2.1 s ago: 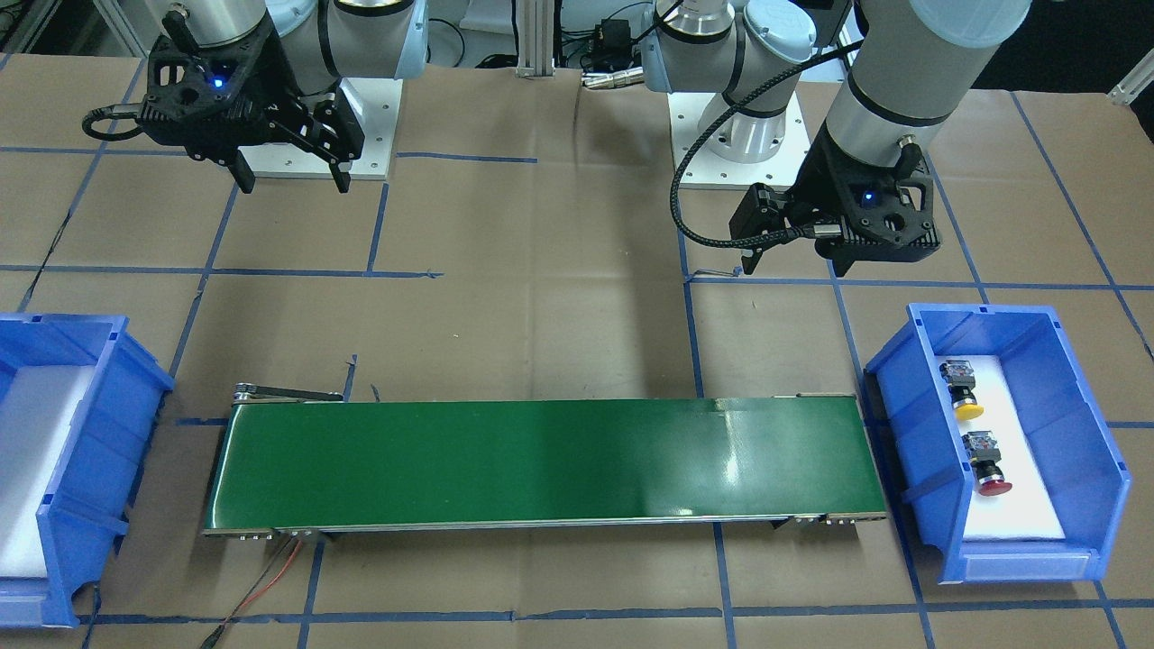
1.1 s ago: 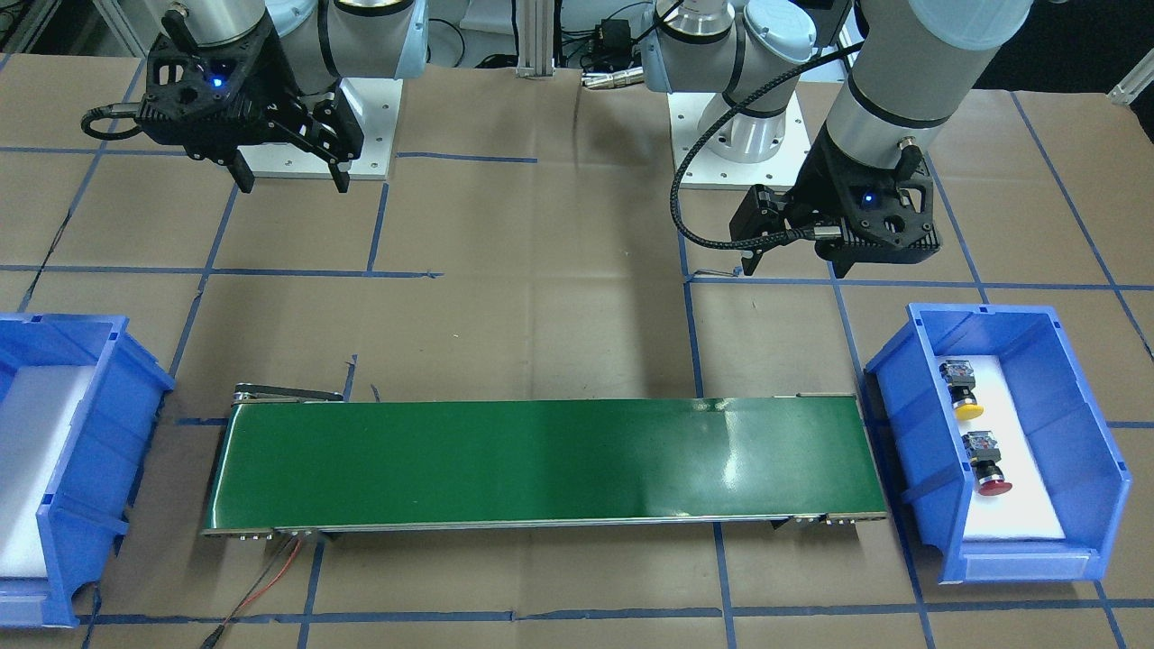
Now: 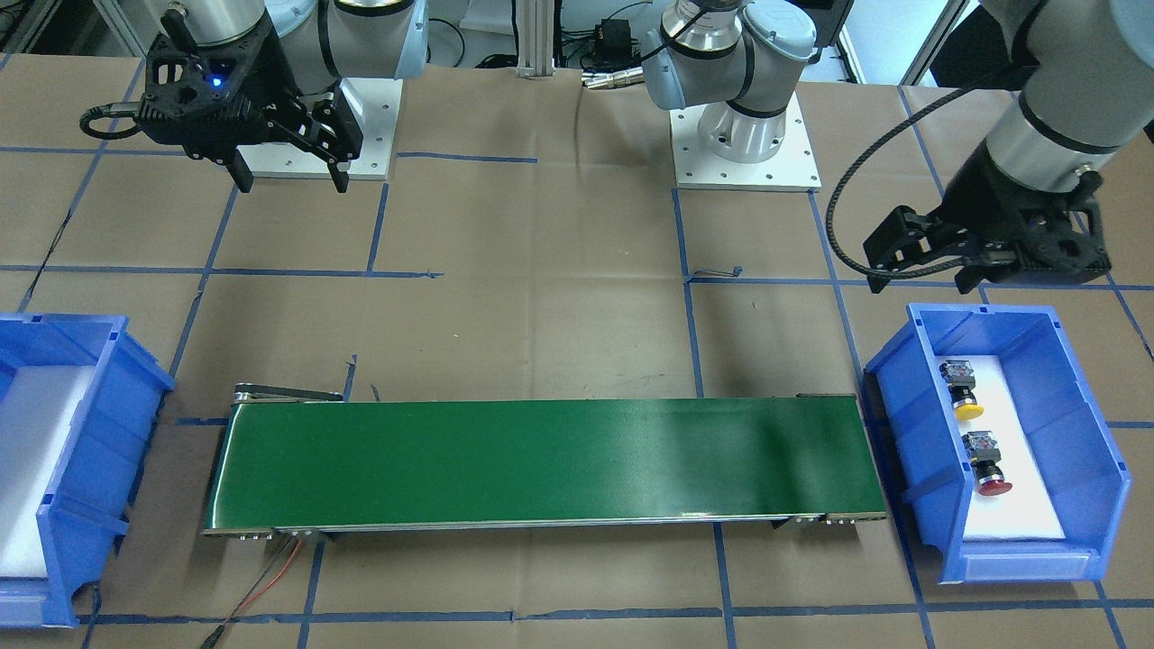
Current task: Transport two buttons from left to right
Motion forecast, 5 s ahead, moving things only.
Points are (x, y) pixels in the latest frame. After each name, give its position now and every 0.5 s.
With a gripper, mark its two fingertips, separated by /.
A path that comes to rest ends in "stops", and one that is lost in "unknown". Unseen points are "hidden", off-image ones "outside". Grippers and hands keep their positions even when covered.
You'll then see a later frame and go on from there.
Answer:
yellow push button: (961, 389) (961, 389) (961, 389) (961, 389) (961, 389) (961, 389) (961, 389) (961, 389) (961, 389) (966, 389) (1015, 388)
robot's left gripper: (951, 288)/(871, 286) (1042, 282)/(968, 284) (1086, 292)/(1016, 294) (1086, 325)/(1018, 326) (1065, 346)/(999, 347) (1032, 363)/(970, 364) (1007, 375)/(947, 376) (993, 382)/(935, 383) (974, 383)/(918, 384) (967, 387)/(926, 388) (973, 389)/(948, 390)

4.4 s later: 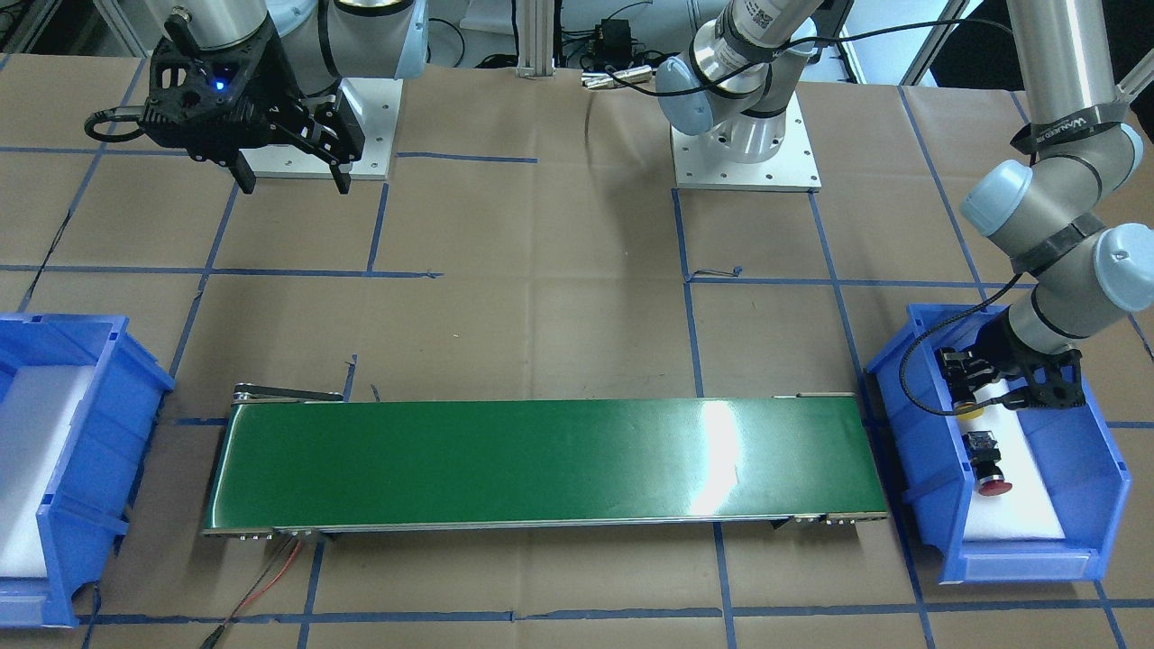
yellow push button: (961, 389) (1010, 388) (1058, 387) (1083, 391) (1016, 415) (907, 435) (798, 456) (784, 460) (782, 463) (769, 463) (752, 463)
robot's left gripper: (970, 386)/(924, 387) (969, 389)/(943, 390) (1039, 388)/(1011, 389) (1088, 389)/(1055, 388) (1014, 412)/(978, 410) (874, 441)/(839, 439) (811, 458)/(779, 456) (801, 457)/(770, 455) (802, 453)/(765, 451) (849, 444)/(774, 442) (905, 401)/(818, 399)

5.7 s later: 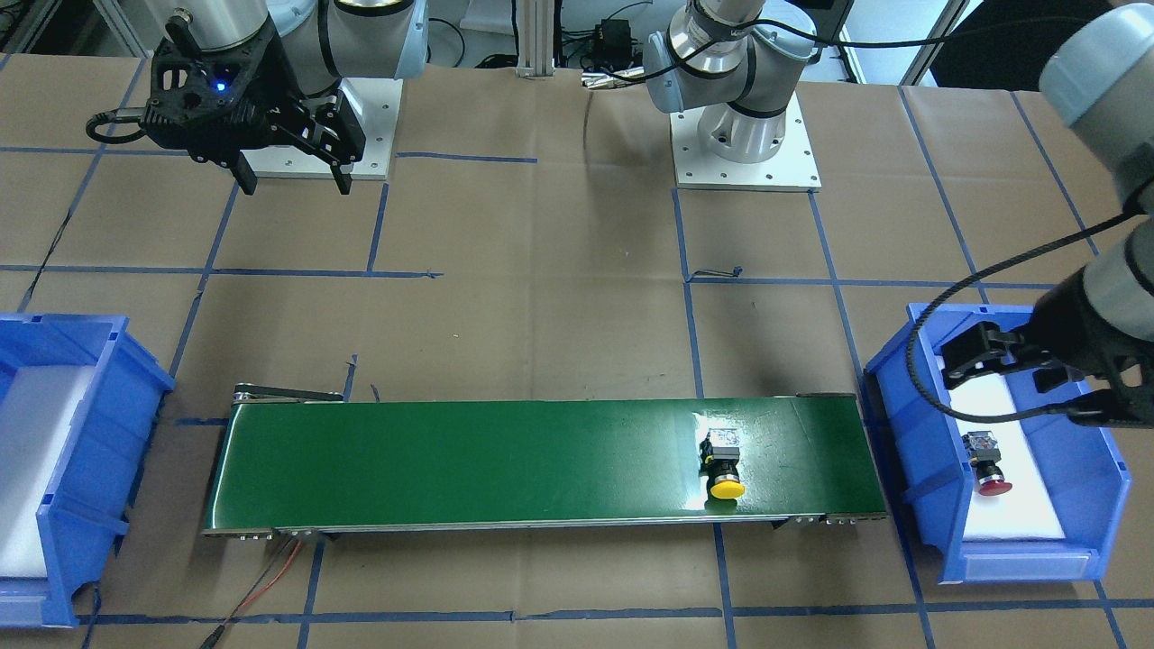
yellow push button: (723, 463) (705, 464) (687, 465) (669, 467) (651, 467) (632, 467) (614, 467) (595, 468) (577, 468) (559, 469) (541, 469)
red push button: (986, 463) (986, 463) (986, 463) (986, 463) (986, 463) (986, 463) (990, 462) (1010, 451) (1030, 440) (1040, 430) (973, 427)
robot's left gripper: (1028, 384)/(943, 381) (1119, 376)/(1041, 372) (1117, 404)/(1041, 401) (1085, 448)/(1014, 446) (1043, 466)/(977, 463) (1024, 465)/(962, 463) (1019, 464)/(966, 464) (1008, 466)/(981, 466) (1023, 465)/(995, 465) (1060, 427)/(1029, 427) (1056, 408)/(1022, 407)

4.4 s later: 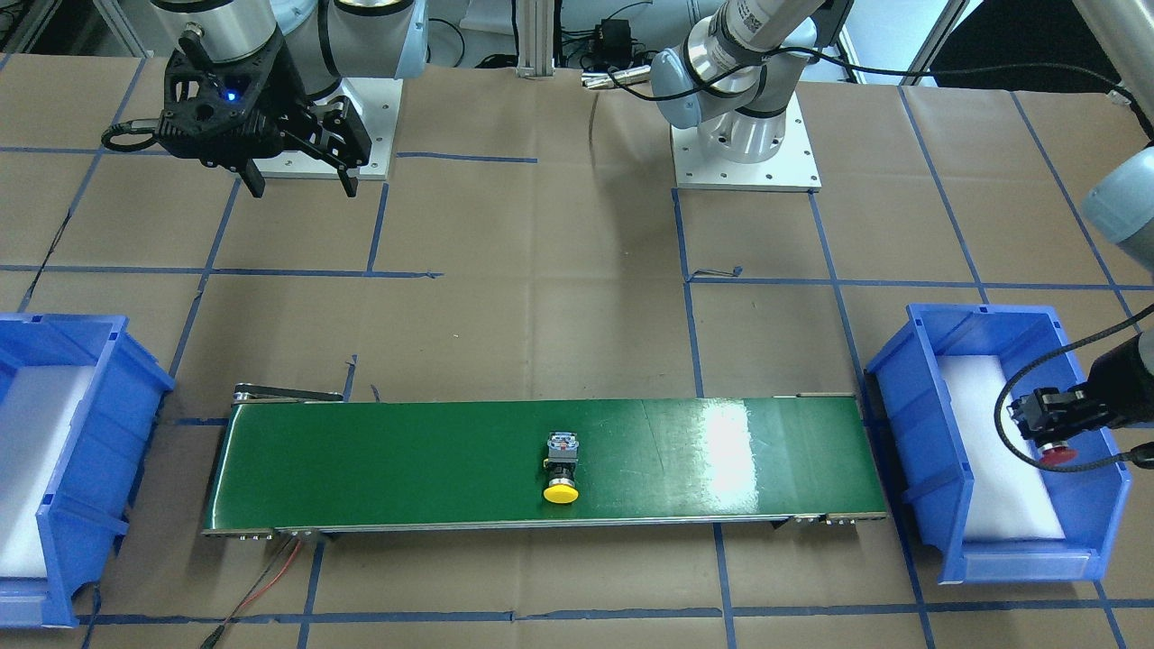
yellow push button: (561, 469) (543, 469) (526, 469) (508, 469) (490, 470) (472, 470) (453, 471) (435, 471) (416, 471) (396, 472) (381, 473)
red push button: (1048, 431) (981, 427) (914, 423) (859, 423) (845, 435) (832, 447) (817, 455) (800, 455) (783, 456) (766, 456) (748, 457)
robot's left gripper: (1055, 432)/(1025, 432) (1065, 406)/(1031, 405) (944, 419)/(910, 418) (861, 424)/(829, 423) (838, 431)/(808, 429) (836, 451)/(806, 448) (849, 456)/(802, 451) (885, 443)/(809, 436) (892, 355)/(811, 351) (849, 256)/(766, 257) (839, 238)/(757, 239)
robot's right gripper: (351, 192)/(266, 192) (352, 194)/(267, 193) (352, 195)/(267, 195) (353, 196)/(268, 197) (353, 199)/(269, 199) (353, 203)/(269, 203) (352, 279)/(267, 279) (355, 379)/(271, 380) (359, 460)/(274, 462) (389, 473)/(310, 477) (394, 468)/(320, 466)

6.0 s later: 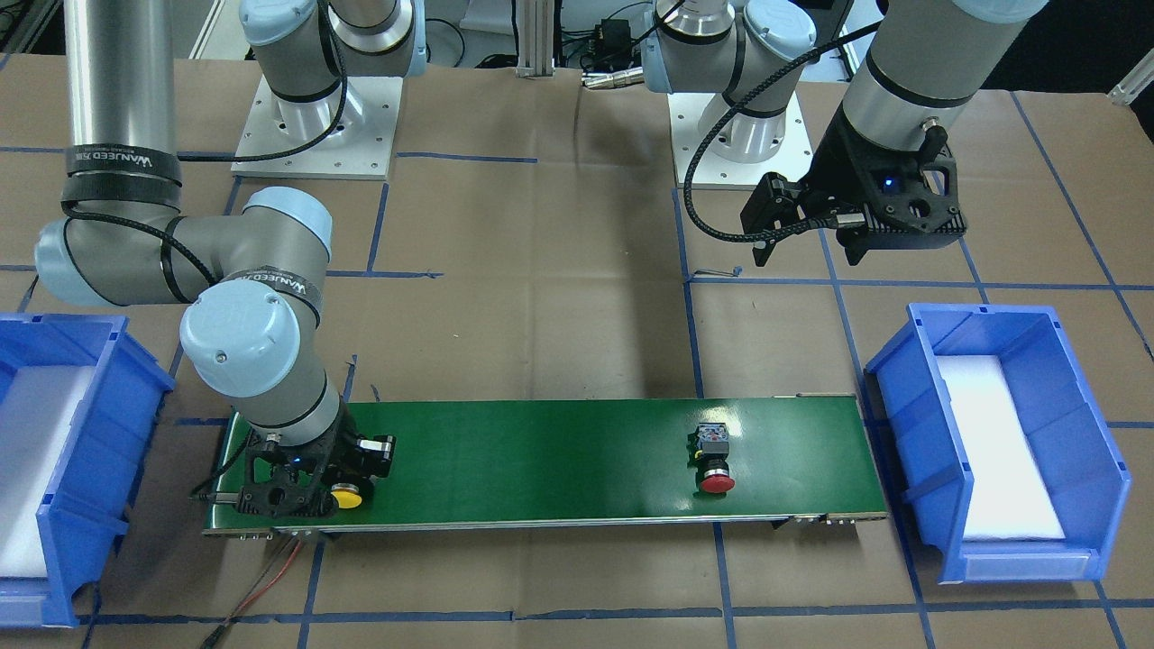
yellow push button: (352, 474) (305, 455) (141, 402) (26, 371) (35, 383) (44, 394) (54, 401) (57, 404) stops
red push button: (714, 458) (695, 459) (676, 460) (658, 460) (640, 461) (622, 461) (603, 462) (583, 462) (564, 462) (546, 463) (527, 463)
robot's right gripper: (372, 478)/(327, 475) (337, 463)/(303, 461) (191, 417)/(148, 414) outside outside (50, 409)/(13, 412) (71, 412)/(37, 415) (76, 411)/(42, 413) (89, 407)/(27, 412) (71, 404)/outside (27, 356)/outside

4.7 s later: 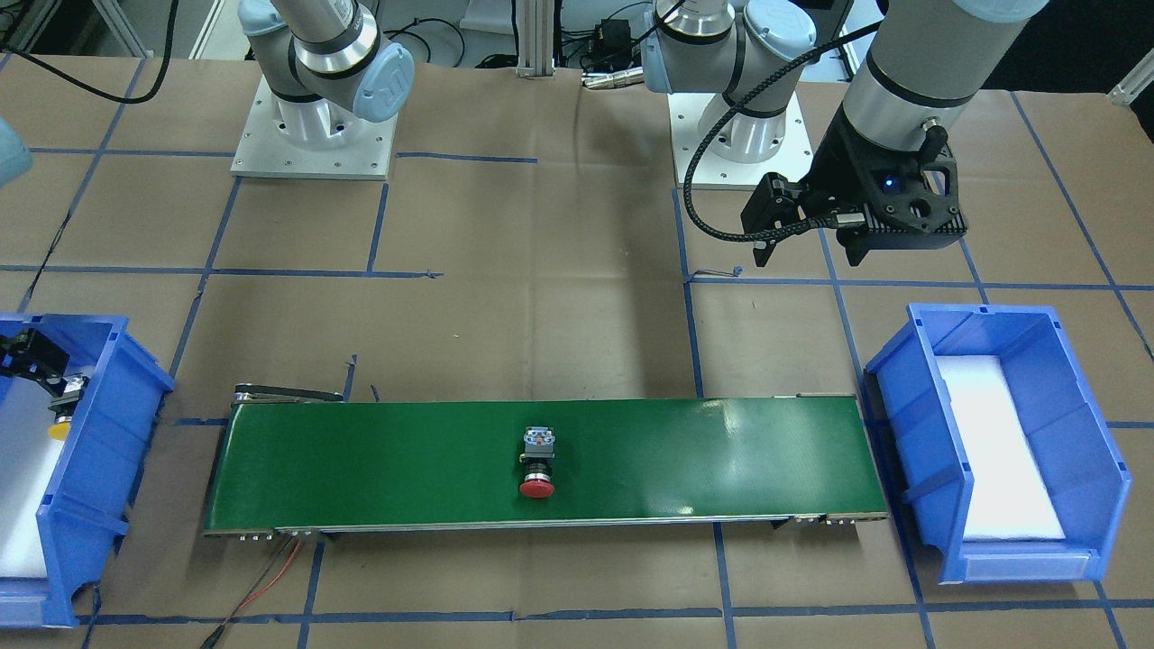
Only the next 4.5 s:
red push button: (537, 463) (518, 463) (498, 463) (479, 464) (460, 464) (442, 465) (422, 465) (405, 465) (390, 465) (375, 465)
robot's right gripper: (54, 391)/outside (10, 329)/outside (45, 334)/outside (236, 358)/(137, 355) (323, 370)/(233, 366) (369, 393)/(288, 394) (389, 425)/(311, 427) (403, 445)/(326, 447) (408, 457)/(334, 458) (403, 470)/(337, 471)

